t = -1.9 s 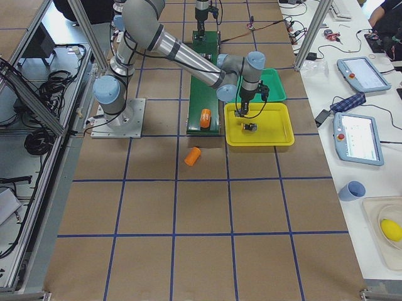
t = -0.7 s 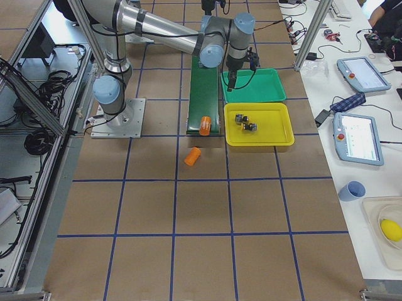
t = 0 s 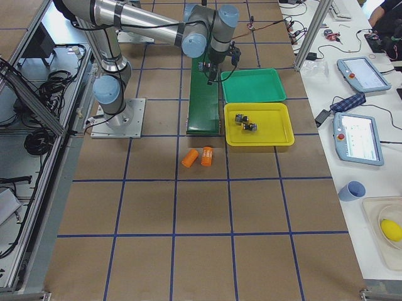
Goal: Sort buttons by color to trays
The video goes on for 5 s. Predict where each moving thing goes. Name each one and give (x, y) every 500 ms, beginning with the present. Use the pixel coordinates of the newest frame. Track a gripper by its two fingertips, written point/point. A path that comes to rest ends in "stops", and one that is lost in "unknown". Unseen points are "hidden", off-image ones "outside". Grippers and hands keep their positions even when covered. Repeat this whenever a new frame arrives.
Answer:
orange cylinder with white print: (207, 156) (213, 158) (219, 161) (217, 161) (213, 160) stops
green push button: (205, 66) (205, 69) (205, 71) (204, 74) (205, 76) (208, 75) (216, 74) (237, 77) (241, 86) (244, 93) (245, 94)
green push button: hidden hidden hidden hidden hidden hidden (202, 60) (202, 62) (201, 65) (201, 67) (201, 70)
robot's left gripper: (206, 5)/(205, 12) outside outside outside stops
robot's right gripper: (211, 71)/(209, 84) (208, 66)/(206, 79) (207, 63)/(206, 75) (206, 64)/(205, 75) (205, 70)/(205, 81) (206, 76)/(205, 80) (218, 70)/(218, 74) (240, 76)/(240, 80) (244, 87)/(245, 91) (244, 89)/(245, 96) (244, 81)/(246, 92)

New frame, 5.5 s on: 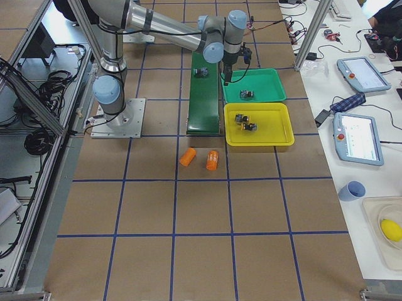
green push button: (201, 72) (201, 75) (201, 77) (201, 78) (202, 79) (216, 78) (233, 78) (244, 79) (246, 82) stops
robot's right gripper: (225, 74)/(226, 85) (211, 70)/(210, 82) (208, 70)/(207, 82) (206, 74)/(206, 85) (206, 78)/(206, 82) (221, 69)/(221, 74) (242, 71)/(243, 75) (251, 76)/(252, 80) (252, 80)/(252, 85) (252, 70)/(253, 82) (237, 56)/(238, 69)

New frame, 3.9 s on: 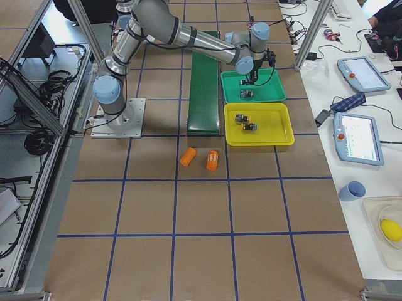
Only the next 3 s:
robot's right gripper: (252, 79)/(252, 83) (253, 74)/(254, 85) (244, 60)/(244, 72) (217, 50)/(216, 63) (203, 44)/(201, 57) stops

